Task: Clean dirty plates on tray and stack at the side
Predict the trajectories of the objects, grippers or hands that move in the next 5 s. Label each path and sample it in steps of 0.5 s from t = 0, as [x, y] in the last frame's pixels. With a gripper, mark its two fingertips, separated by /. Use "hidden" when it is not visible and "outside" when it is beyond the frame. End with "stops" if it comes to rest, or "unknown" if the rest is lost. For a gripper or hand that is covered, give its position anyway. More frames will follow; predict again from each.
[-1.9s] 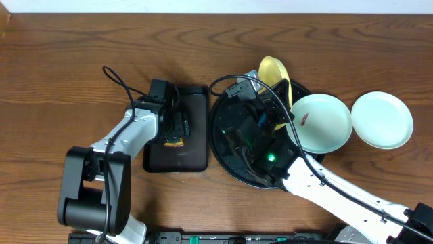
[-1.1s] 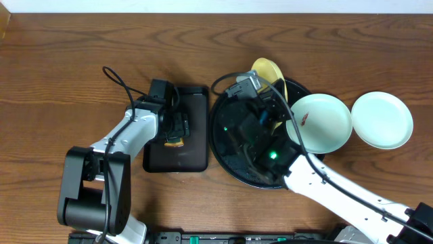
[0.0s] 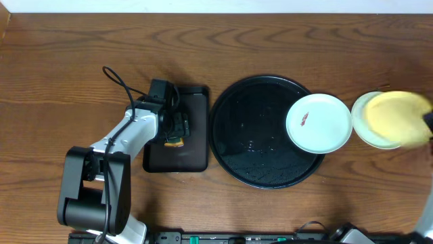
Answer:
yellow plate: [398, 119] hidden hidden hidden hidden hidden hidden hidden hidden hidden [391, 110]
robot's right gripper: outside [422, 122]/[426, 129] [354, 119]/[365, 126] [425, 124]/outside outside outside outside outside outside [424, 75]/[424, 75] [364, 89]/[364, 89]

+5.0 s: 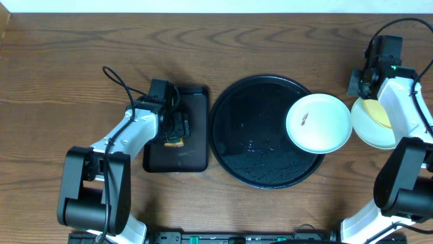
yellow plate: [392, 109] [382, 118] stops
pale green plate: [319, 123] [319, 123] [319, 123] [315, 123] [292, 121] [276, 119] [274, 120] stops
green and yellow sponge: [174, 132] [174, 132] [174, 132] [174, 132] [174, 132] [174, 132] [174, 133] [174, 133] [172, 131] [168, 127] [166, 122]
robot's left gripper: [159, 134]/[184, 130] [159, 134]/[184, 130] [159, 134]/[184, 130] [159, 134]/[184, 130] [160, 132]/[184, 129] [160, 131]/[184, 127] [163, 131]/[182, 128] [170, 129]/[179, 128] [171, 128]/[172, 128] [164, 115]/[165, 115] [163, 115]/[164, 115]
robot's right gripper: [363, 88]/[363, 88] [349, 98]/[367, 100] [346, 116]/[358, 119] [346, 129]/[346, 129] [319, 119]/[319, 119] [301, 126]/[301, 126] [302, 123]/[302, 123] [301, 123]/[303, 123] stops

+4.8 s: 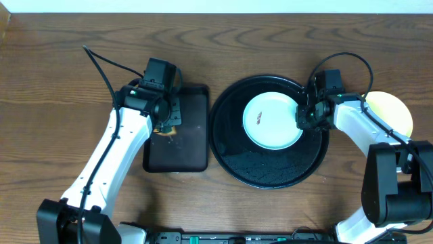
green and yellow sponge: [166, 123] [165, 119] [165, 115] [168, 112] [170, 111] [170, 106] [202, 105] [244, 112] [258, 118] [257, 118] [266, 123]
robot's left gripper: [163, 115]/[164, 115] [162, 110]/[163, 110] [162, 112]/[163, 112] [167, 104]/[169, 104] [166, 103]/[168, 103] [164, 103]/[166, 103] [200, 82]/[202, 82] [257, 108]/[258, 108] [256, 110]/[257, 110] [255, 111]/[256, 112] [268, 118]/[270, 119]

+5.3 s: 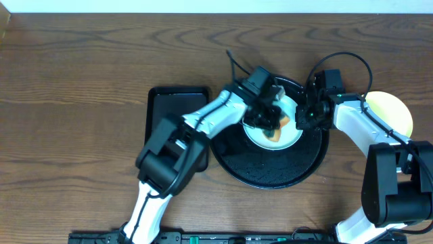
pale green plate: [273, 121] [273, 121] [273, 121] [273, 121] [274, 117] [277, 107] [274, 99] [267, 100] [263, 101] [299, 93] [386, 100]
green and yellow sponge: [275, 127] [221, 99] [179, 120] [172, 129] stops
robot's left gripper: [278, 122]/[279, 122] [221, 80]/[222, 80] [174, 121]/[175, 121] [158, 125]/[182, 123] stops
robot's right gripper: [302, 121]/[302, 121] [302, 121]/[302, 121] [302, 121]/[302, 121] [301, 122]/[302, 122] [301, 120]/[301, 120] [315, 95]/[315, 95] [301, 90]/[301, 90] [280, 100]/[280, 100] [279, 99]/[279, 99] [324, 91]/[324, 91] outside

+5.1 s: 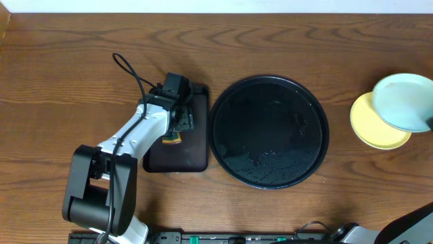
pale green plate: [405, 102] [393, 115] [382, 119] stops
robot's right gripper: outside [421, 129]/[423, 131] [386, 88]/[410, 107] [349, 79]/[376, 92] [349, 79]/[377, 92] [350, 70]/[385, 75] [349, 111]/[406, 96] [347, 134]/[407, 127] [321, 134]/[366, 127] [310, 143]/[348, 135] [310, 143]/[348, 135]

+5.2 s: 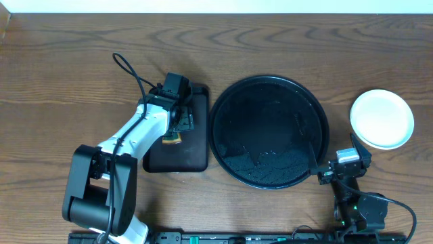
robot's left gripper: [157, 124]/[183, 122] [157, 124]/[183, 122] [132, 90]/[164, 85] [86, 146]/[120, 134] [75, 135]/[108, 129] [105, 132]/[134, 127] [119, 142]/[145, 136] stops

